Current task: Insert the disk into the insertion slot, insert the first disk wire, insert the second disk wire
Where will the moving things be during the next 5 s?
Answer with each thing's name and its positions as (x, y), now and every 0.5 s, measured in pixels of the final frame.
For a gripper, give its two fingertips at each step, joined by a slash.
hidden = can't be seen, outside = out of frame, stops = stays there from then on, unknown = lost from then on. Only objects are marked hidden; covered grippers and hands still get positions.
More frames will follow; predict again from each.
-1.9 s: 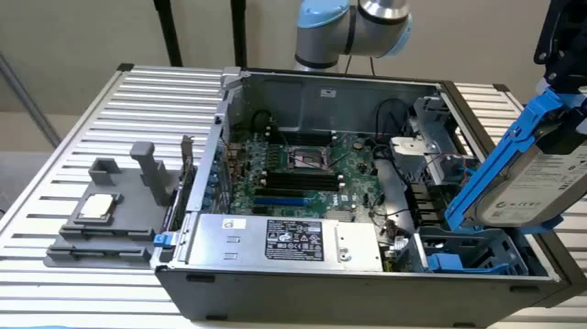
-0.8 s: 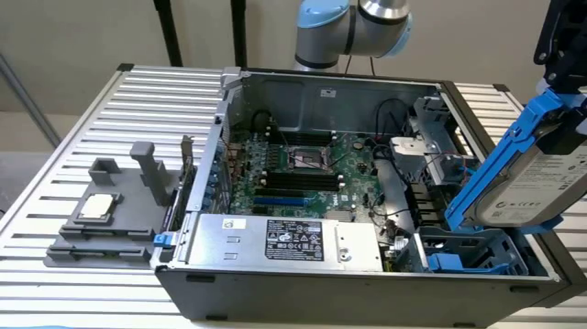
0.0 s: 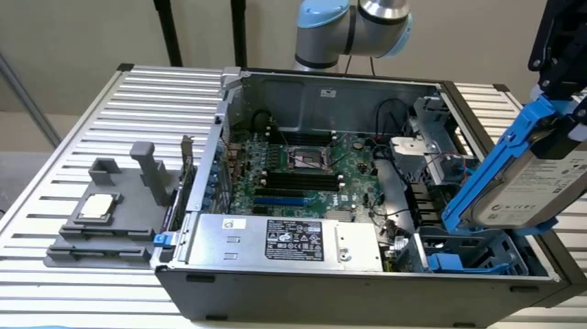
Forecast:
hard disk in blue caddy: (534, 170) (530, 172) (526, 179) (523, 186) (518, 191) (513, 195) (510, 198) (508, 199) stops
gripper: (528, 133)/(546, 152) (522, 134)/(539, 154) (521, 143)/(536, 163) (518, 153)/(533, 173) (512, 158)/(526, 179) (505, 165)/(519, 185) (502, 167)/(515, 188) (500, 169)/(513, 190) (498, 171)/(511, 191) stops

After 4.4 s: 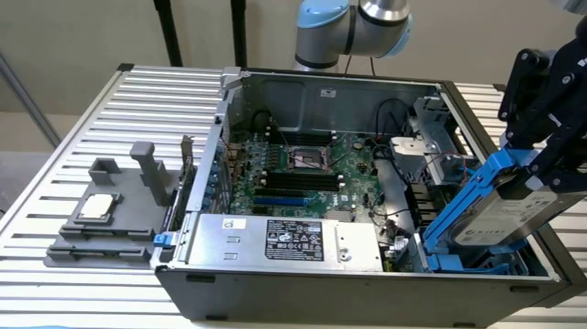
gripper: (497, 172)/(510, 192) (497, 172)/(509, 193) (496, 172)/(508, 192) (495, 173)/(508, 193) (495, 173)/(507, 193) (494, 174)/(506, 194) (493, 174)/(505, 195) (492, 175)/(504, 195) (491, 175)/(502, 195) stops

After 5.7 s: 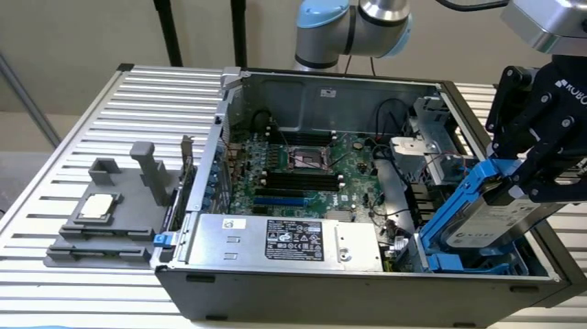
hard disk in blue caddy: (495, 207) (471, 237) (461, 249) stops
gripper: (484, 178)/(496, 199) (482, 174)/(498, 203) (481, 173)/(499, 205) (481, 173)/(499, 205) (481, 173)/(499, 205) (482, 173)/(500, 205) (498, 175)/(516, 207) (505, 181)/(524, 212) (504, 186)/(522, 218) (501, 191)/(519, 222) (499, 193)/(515, 224)

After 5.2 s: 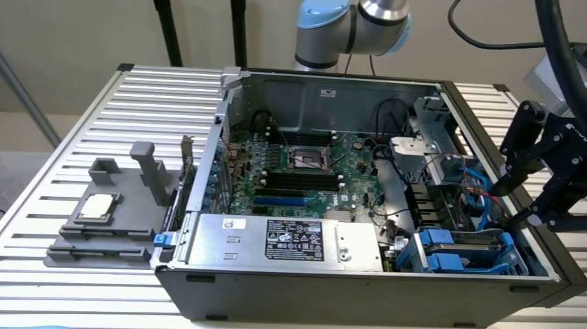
gripper: (497, 193)/(513, 223) (493, 194)/(509, 222) (489, 195)/(504, 223) (485, 199)/(499, 226) (480, 201)/(494, 229) (475, 197)/(494, 234) (468, 198)/(487, 235) (469, 201)/(488, 239) (473, 206)/(492, 245) (480, 210)/(496, 243) (490, 217)/(500, 238)

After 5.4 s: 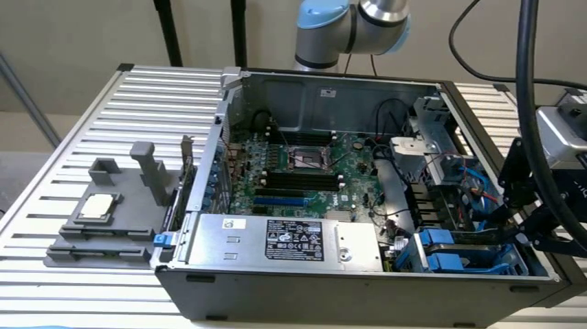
gripper: (495, 220)/(504, 239) (494, 220)/(504, 239) (495, 220)/(505, 239) (493, 219)/(503, 238) (494, 218)/(505, 237) (496, 222)/(502, 232) (493, 224)/(496, 229) (479, 224)/(482, 229) (476, 224)/(479, 229) (477, 225)/(480, 231) (479, 228)/(481, 233)

